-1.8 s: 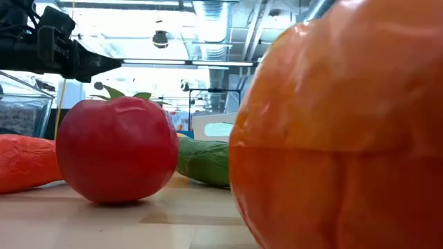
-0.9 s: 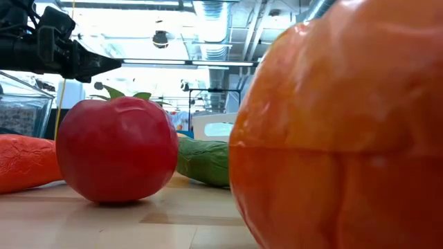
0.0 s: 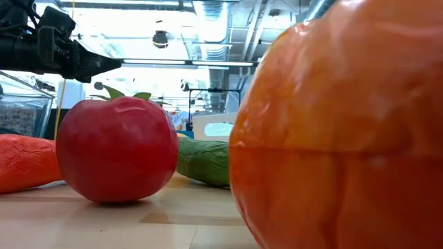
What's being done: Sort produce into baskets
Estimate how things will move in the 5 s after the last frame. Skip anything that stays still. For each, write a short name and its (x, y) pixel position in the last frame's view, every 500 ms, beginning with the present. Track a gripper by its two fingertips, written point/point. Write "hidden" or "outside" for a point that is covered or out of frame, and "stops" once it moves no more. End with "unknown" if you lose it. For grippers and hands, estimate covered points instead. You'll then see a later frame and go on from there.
robot's right gripper: (340, 90)/(339, 89) (341, 85)/(340, 87) (340, 68)/(337, 76) (343, 50)/(334, 74) (348, 6)/(337, 35) (331, 10)/(318, 39) (311, 70)/(309, 91) (314, 115)/(316, 127) (322, 135)/(324, 146) (325, 150)/(325, 158) (332, 154)/(331, 161)

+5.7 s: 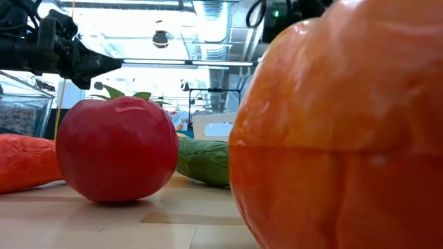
robot's left gripper: (121, 66)/(121, 65) (121, 66)/(121, 65) (121, 66)/(121, 65) (121, 66)/(121, 65) (122, 67)/(121, 62) (122, 70)/(120, 60) (122, 70)/(120, 60) (122, 50)/(118, 39) (133, 46)/(132, 35) (138, 45)/(135, 30) (113, 85)/(90, 73)
robot's right gripper: (320, 116)/(321, 128) (307, 84)/(312, 95) (313, 108)/(321, 111) (320, 129)/(329, 130) (332, 144)/(340, 144) (338, 145)/(344, 144) (337, 145)/(343, 144) (336, 139)/(344, 138) (329, 114)/(338, 115) (325, 106)/(332, 108) (322, 103)/(326, 106)

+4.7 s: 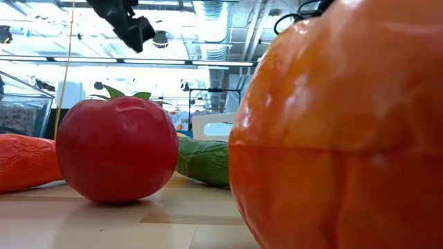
yellow lemon: hidden hidden hidden hidden hidden hidden (147, 120) (159, 110) (169, 108) (166, 121) hidden
robot's left gripper: (138, 52)/(125, 38) (103, 102)/(74, 91) (105, 135)/(77, 131) (115, 135)/(83, 134) (129, 142)/(91, 143) (125, 150)/(97, 151) (148, 131)/(130, 132) (170, 85)/(159, 85) (172, 100)/(166, 100) (167, 118)/(162, 120) (170, 118)/(166, 120)
robot's right gripper: (322, 104)/(328, 107) (321, 102)/(325, 105) (321, 102)/(325, 105) (322, 102)/(325, 105) (322, 102)/(325, 105) (322, 102)/(325, 105) (322, 102)/(325, 105) (322, 102)/(325, 105) (322, 102)/(325, 105) (323, 100)/(322, 103) (342, 95)/(321, 99)

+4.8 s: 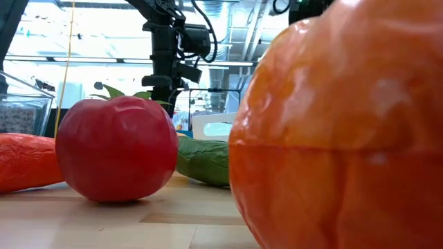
robot's left gripper: (170, 118)/(165, 120) (171, 118)/(167, 120) (176, 117)/(173, 120) (176, 117)/(173, 120) (176, 117)/(174, 120) (181, 116)/(179, 119) stops
robot's right gripper: (336, 97)/(323, 101) (349, 96)/(324, 100) (357, 92)/(326, 97) (386, 105)/(339, 107) (392, 136)/(347, 133) (392, 155)/(348, 149) (385, 150)/(343, 144) (370, 146)/(335, 139) (382, 156)/(342, 150) (381, 159)/(342, 152) (383, 174)/(347, 168)

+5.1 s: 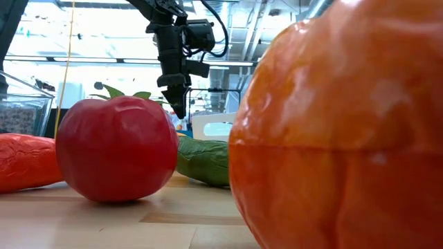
robot's left gripper: (183, 116)/(181, 119) (186, 113)/(183, 116) (204, 89)/(203, 91) (218, 78)/(216, 77) (219, 69)/(212, 62) (209, 64)/(195, 57) (269, 27)/(254, 18) (306, 76)/(282, 71) (310, 96)/(288, 99) (315, 138)/(287, 150) (308, 155)/(286, 166)
robot's right gripper: (383, 174)/(348, 168) (367, 157)/(351, 155) (349, 123)/(335, 121) (349, 119)/(340, 118) (350, 121)/(344, 118) (351, 121)/(342, 118) (344, 121)/(337, 117) (343, 121)/(337, 117) (340, 120)/(335, 117) (340, 120)/(334, 117) (332, 119)/(328, 115)

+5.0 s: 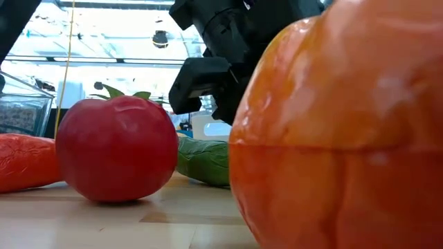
small yellow fruit: hidden hidden (215, 57) (191, 81) (177, 107) hidden hidden hidden hidden hidden hidden
robot's left gripper: (308, 155)/(286, 166) (296, 133)/(278, 139) (235, 61)/(221, 60) (200, 80)/(196, 79) (177, 119)/(175, 119) (170, 124)/(170, 129) (190, 107)/(186, 107) (183, 99)/(167, 95) (188, 100)/(167, 98) (179, 124)/(159, 125) (183, 140)/(164, 145)

